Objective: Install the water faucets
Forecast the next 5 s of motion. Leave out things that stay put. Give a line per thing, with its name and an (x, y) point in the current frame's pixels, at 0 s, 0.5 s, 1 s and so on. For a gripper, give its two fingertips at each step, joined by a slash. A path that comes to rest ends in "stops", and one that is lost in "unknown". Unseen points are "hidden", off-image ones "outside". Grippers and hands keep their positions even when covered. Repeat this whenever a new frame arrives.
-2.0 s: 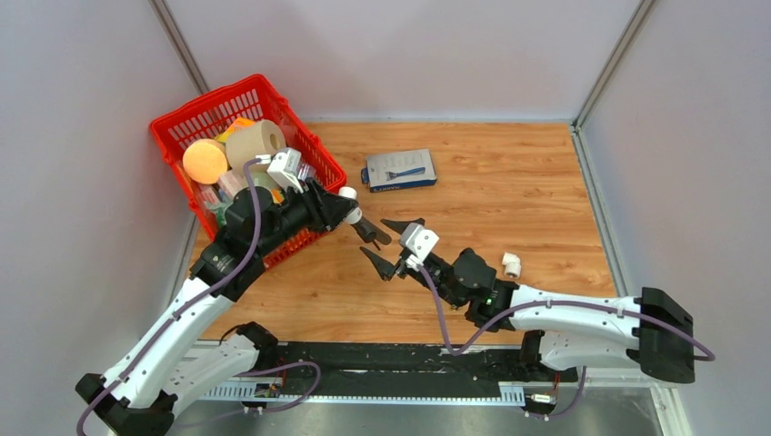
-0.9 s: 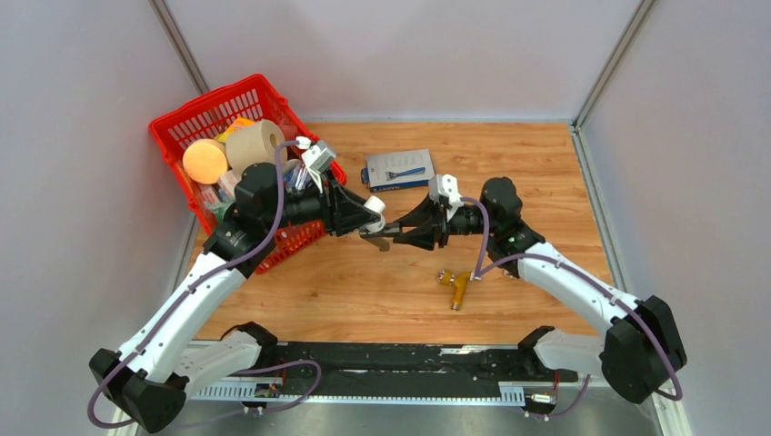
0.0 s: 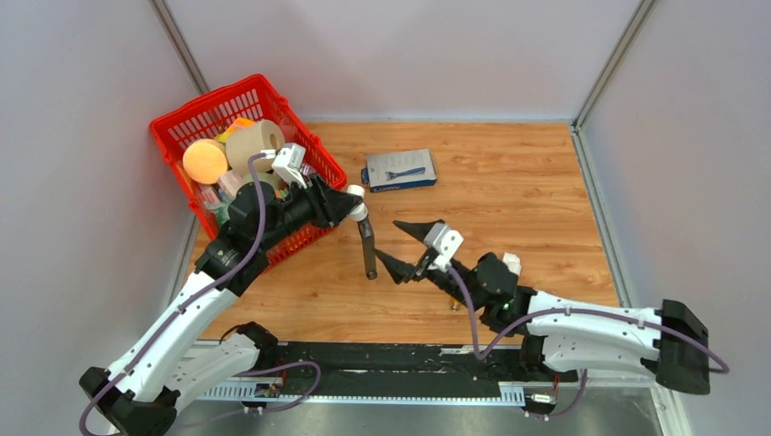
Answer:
dark metal faucet with long spout: (367, 247) (368, 245) (371, 244) (379, 235) (391, 247) (393, 249) (393, 248) (392, 251) (392, 254) (386, 251) (380, 235)
white plastic elbow fitting: (357, 201) (354, 201) (353, 201) (371, 207) (379, 228) (379, 229) (378, 225) (377, 226) (376, 228) (375, 218) (355, 194)
robot's left gripper: (351, 196)/(360, 197) (346, 194)/(355, 194) (346, 197)/(356, 198) (367, 196)/(375, 202) (387, 226)/(386, 234) (368, 205)/(374, 225) (362, 206)/(373, 243) (380, 220)/(383, 250) (384, 228)/(385, 243) (381, 219)/(384, 233) (356, 197)/(366, 201)
robot's right gripper: (373, 248)/(394, 222) (358, 248)/(380, 227) (360, 234)/(368, 227) (377, 234)/(381, 223) (384, 244)/(383, 233) (389, 239)/(389, 230) (390, 242)/(391, 232) (388, 242)/(388, 233) (387, 248)/(387, 239) (387, 238)/(389, 219) (380, 239)/(396, 211)

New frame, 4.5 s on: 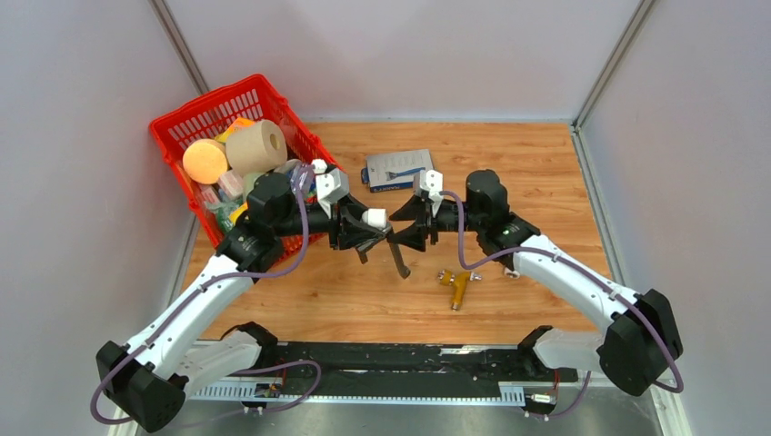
dark metal faucet with long spout: (385, 251) (380, 235) (380, 227) (383, 222) (388, 216) (391, 219) (386, 232) (378, 236) (370, 237) (371, 236) (377, 232)
white plastic elbow fitting: (375, 218) (355, 194) (349, 187) (349, 183) (352, 179) (357, 184) (364, 197) (361, 196) (353, 189) (349, 186) (347, 184)
robot's left gripper: (381, 219)/(384, 233) (356, 197)/(366, 201) (351, 193)/(361, 192) (354, 198)/(363, 197) (360, 185)/(367, 188) (377, 187)/(379, 199) (378, 194)/(377, 210) (378, 198)/(385, 204) (356, 196)/(367, 195) (351, 193)/(361, 190) (344, 190)/(354, 187)
robot's right gripper: (388, 237)/(389, 218) (380, 240)/(396, 211) (356, 254)/(379, 226) (352, 238)/(371, 218) (377, 211)/(378, 210) (388, 215)/(389, 214) (382, 220)/(380, 211) (400, 203)/(417, 182) (367, 247)/(392, 218) (343, 249)/(365, 225) (349, 228)/(360, 218)

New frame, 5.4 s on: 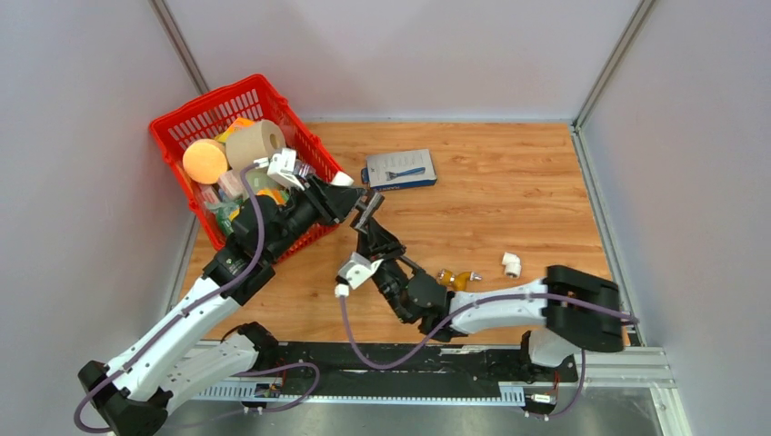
dark metal faucet with long spout: (382, 230) (391, 230) (405, 235) (425, 220) (471, 213) (482, 190) (479, 179) stops
white plastic elbow fitting: (345, 183) (352, 189) (360, 201) (384, 170) hidden hidden hidden (489, 141) stops
robot's left gripper: (352, 187)/(362, 187) (369, 193)/(378, 204) (369, 207)/(375, 222) (342, 203)/(357, 219) (266, 204)/(294, 210) (226, 215)/(255, 213) (223, 215)/(253, 212) (216, 217)/(252, 212) (216, 220)/(251, 213) (239, 204)/(274, 201) (271, 211)/(303, 215)
robot's right gripper: (362, 223)/(368, 217) (372, 238)/(374, 230) (383, 250)/(383, 242) (398, 216)/(400, 212) (465, 192)/(470, 191) (475, 172)/(479, 173) (474, 161)/(489, 166) (504, 137)/(537, 148) (536, 160)/(567, 181) (542, 183)/(574, 203) (542, 191)/(576, 209)

